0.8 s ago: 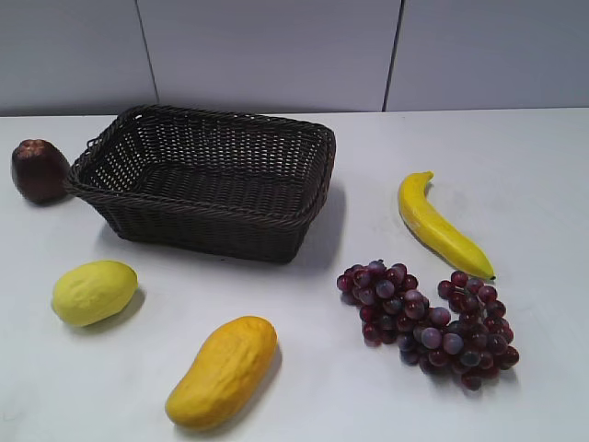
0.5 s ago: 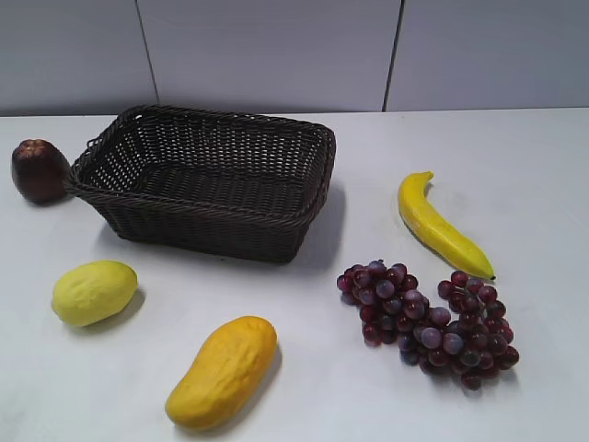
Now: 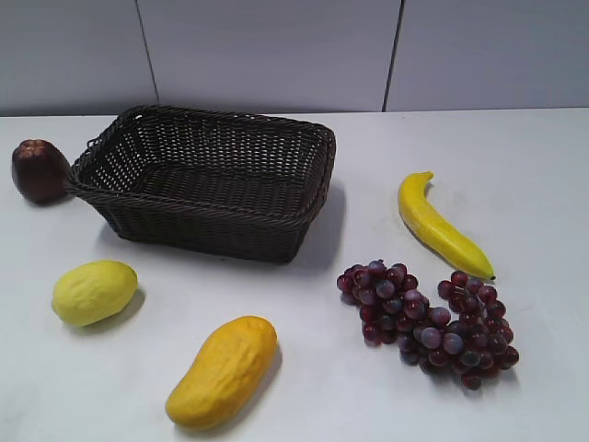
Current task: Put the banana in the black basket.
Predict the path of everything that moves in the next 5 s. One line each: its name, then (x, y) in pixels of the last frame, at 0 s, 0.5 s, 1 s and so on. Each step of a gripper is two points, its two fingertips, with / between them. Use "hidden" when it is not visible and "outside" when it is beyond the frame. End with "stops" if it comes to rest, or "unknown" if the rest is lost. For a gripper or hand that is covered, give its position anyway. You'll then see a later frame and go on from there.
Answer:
yellow banana: (439, 228) (439, 228) (439, 228) (439, 228) (439, 228) (441, 228) (412, 158) (360, 53) (248, 78) (235, 180) (229, 189)
robot's right gripper: outside outside (538, 151)/outside (429, 168)/(475, 155) (408, 217)/(449, 205) (405, 226)/(435, 217) (413, 172)/(437, 164) (316, 45)/(342, 36) (212, 87)/(235, 70) (206, 133)/(243, 102) (241, 61)/(282, 26)

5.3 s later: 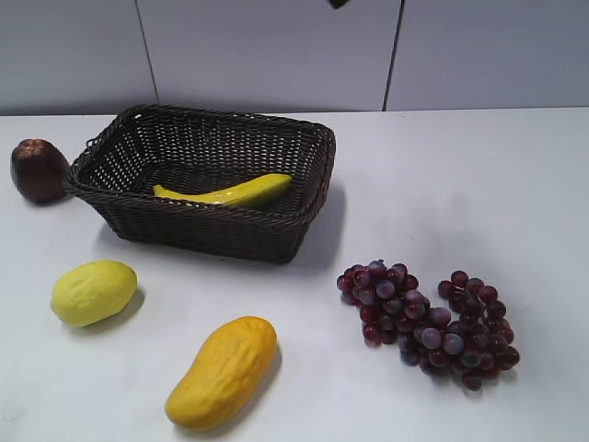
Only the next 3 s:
robot's right gripper: outside (454, 21)/outside (579, 246)/outside outside outside outside outside

